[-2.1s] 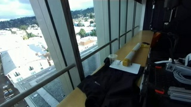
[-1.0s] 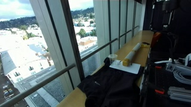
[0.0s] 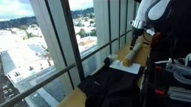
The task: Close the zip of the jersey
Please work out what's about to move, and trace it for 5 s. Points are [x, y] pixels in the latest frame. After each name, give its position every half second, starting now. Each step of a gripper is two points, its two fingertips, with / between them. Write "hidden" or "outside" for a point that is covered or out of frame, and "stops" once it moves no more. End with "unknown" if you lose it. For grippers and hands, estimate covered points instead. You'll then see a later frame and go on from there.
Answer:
gripper: [132, 46]/[131, 50] [125, 54]/[123, 58] [122, 61]/[120, 65] [120, 67]/[118, 72] [119, 69]/[116, 74] [117, 71]/[114, 76] [119, 73]/[116, 78] [120, 71]/[117, 77] [121, 69]/[118, 74] [123, 67]/[120, 73] [123, 67]/[120, 73]

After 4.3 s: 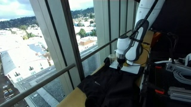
gripper: [122, 67]/[119, 73] [123, 67]/[121, 73] [122, 68]/[119, 73] [122, 68]/[119, 73] [122, 69]/[119, 74] [122, 70]/[119, 74] [120, 71]/[119, 73] [119, 71]/[119, 72] [118, 72]/[118, 73] [117, 75]/[117, 76] [116, 78]/[116, 78]

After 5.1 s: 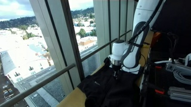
gripper: [115, 78]/[115, 79] [114, 80]/[114, 80] [113, 81]/[113, 82] [113, 82]/[113, 83] [112, 84]/[112, 85] [111, 86]/[111, 87] [109, 89]/[109, 90] [107, 92]/[107, 93] [105, 94]/[105, 95] [104, 98]/[104, 99] [104, 102]/[104, 103]

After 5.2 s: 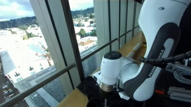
gripper: [104, 104]/[104, 105] [102, 105]/[102, 106] [101, 105]/[101, 106] [100, 106]/[100, 106] outside [96, 105]/outside [101, 92]/[100, 106] [114, 78]/[113, 88] [123, 67]/[121, 74] [125, 57]/[124, 63] [125, 52]/[123, 56]

